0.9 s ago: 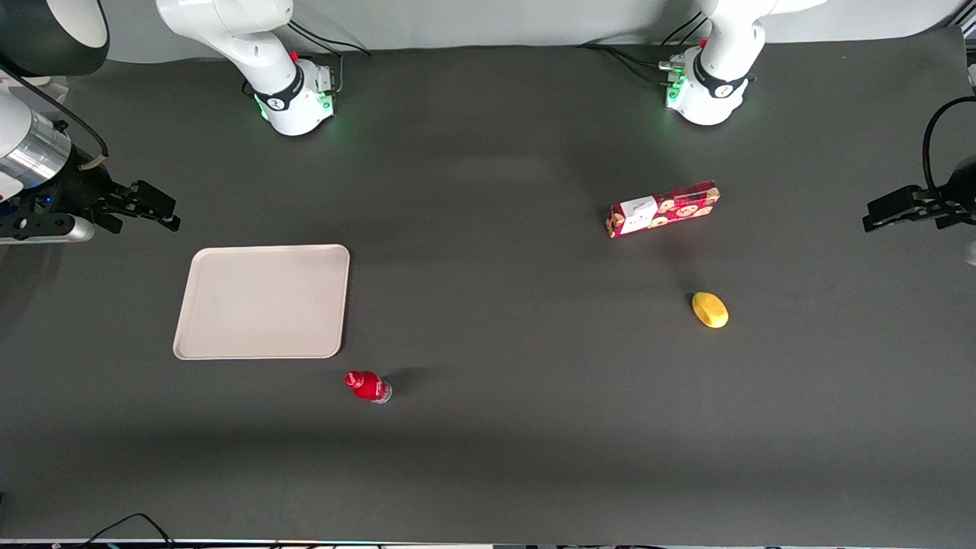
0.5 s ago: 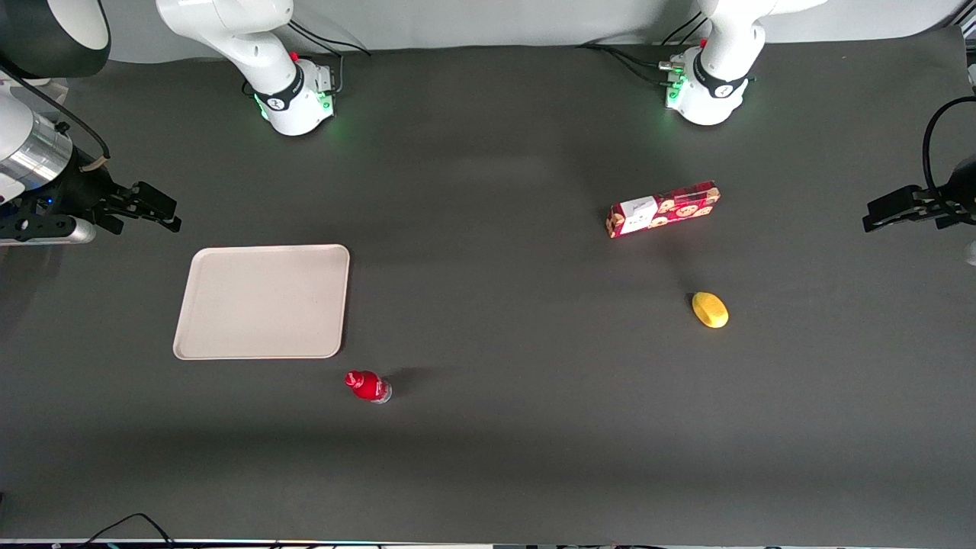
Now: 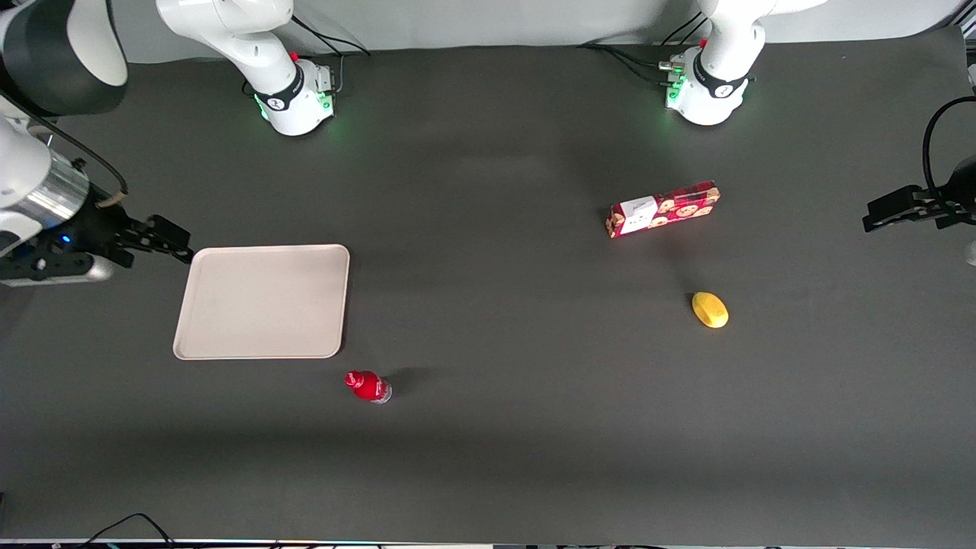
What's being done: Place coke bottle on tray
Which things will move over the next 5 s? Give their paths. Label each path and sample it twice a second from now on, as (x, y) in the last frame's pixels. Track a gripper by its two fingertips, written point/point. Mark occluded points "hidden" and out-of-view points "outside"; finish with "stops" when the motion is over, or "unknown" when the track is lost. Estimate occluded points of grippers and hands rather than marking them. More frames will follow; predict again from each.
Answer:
red coke bottle: (368, 386) (368, 386) (368, 386) (368, 386) (368, 386) (368, 386) (368, 386) (368, 386) (341, 374) (308, 360) (228, 331)
gripper: (135, 262)/(189, 258) (218, 331)/(273, 319) (299, 378)/(350, 364) (332, 386)/(379, 372) (336, 389)/(382, 375) (344, 385)/(384, 373) (346, 387)/(379, 377) (344, 389)/(376, 379) (352, 387)/(369, 383) (312, 370)/(332, 369) (186, 316)/(209, 318)

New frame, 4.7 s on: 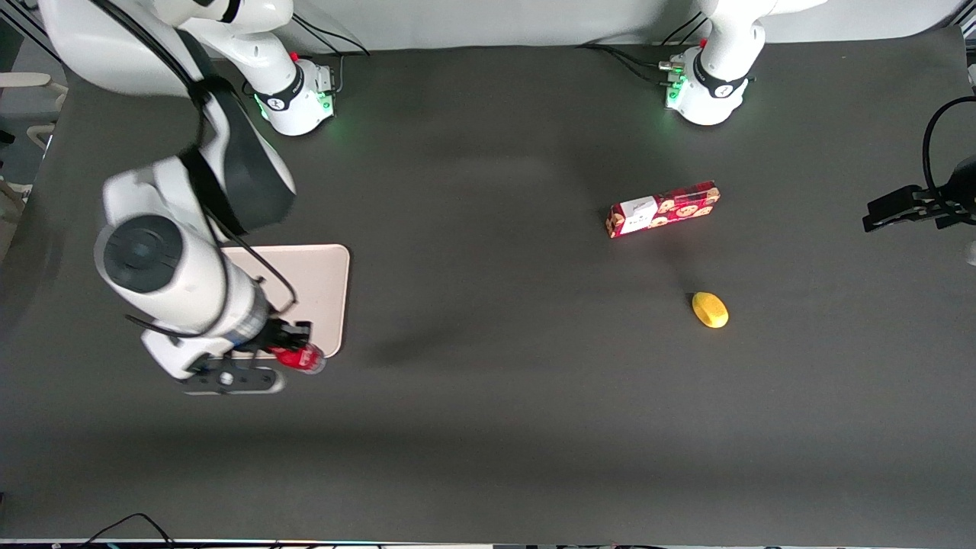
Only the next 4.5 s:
red coke bottle: (297, 355) (193, 318) (138, 296) (159, 296) (180, 296) stops
gripper: (275, 349)/(297, 348) (137, 298)/(160, 299) (109, 290)/(130, 289) (135, 291)/(153, 289) (158, 288)/(174, 285) (159, 288)/(176, 286) (146, 291)/(182, 285) (126, 292)/(173, 283) (96, 266)/(152, 259) (76, 220)/(135, 217)

